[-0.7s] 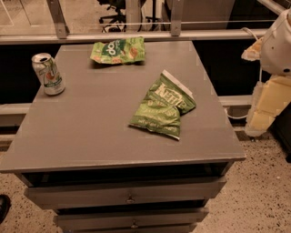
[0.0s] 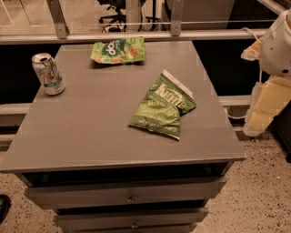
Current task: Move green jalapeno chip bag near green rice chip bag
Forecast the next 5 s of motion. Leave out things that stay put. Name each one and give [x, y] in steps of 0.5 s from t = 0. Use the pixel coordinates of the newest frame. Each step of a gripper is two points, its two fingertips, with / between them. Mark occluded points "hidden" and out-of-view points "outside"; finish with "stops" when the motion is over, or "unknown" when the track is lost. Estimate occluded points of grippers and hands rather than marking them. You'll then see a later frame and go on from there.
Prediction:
green jalapeno chip bag: [162, 106] [162, 106] [162, 106] [162, 106] [161, 107] [164, 104] [171, 91] [179, 79] [182, 73] [184, 68] [188, 52]
robot gripper: [250, 133]/[243, 56] [226, 135]/[224, 68] [203, 137]/[205, 80] [190, 133]/[192, 84] [176, 129]/[179, 89] [169, 121]/[172, 90] [174, 104]/[177, 84] [180, 87]/[181, 79] [182, 80]/[183, 75] [185, 75]/[186, 70] [189, 59]/[190, 55]

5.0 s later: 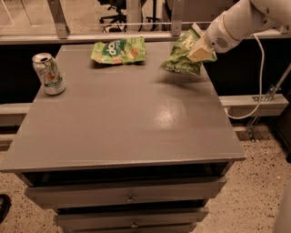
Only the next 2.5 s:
green jalapeno chip bag: [188, 52] [179, 46] [167, 46] [156, 50] [155, 54] [154, 54]
robot gripper: [189, 59]/[190, 55] [180, 52]/[181, 48] [169, 52]/[170, 48] [158, 54]/[159, 50] [152, 61]/[156, 44] [158, 64]/[162, 38]

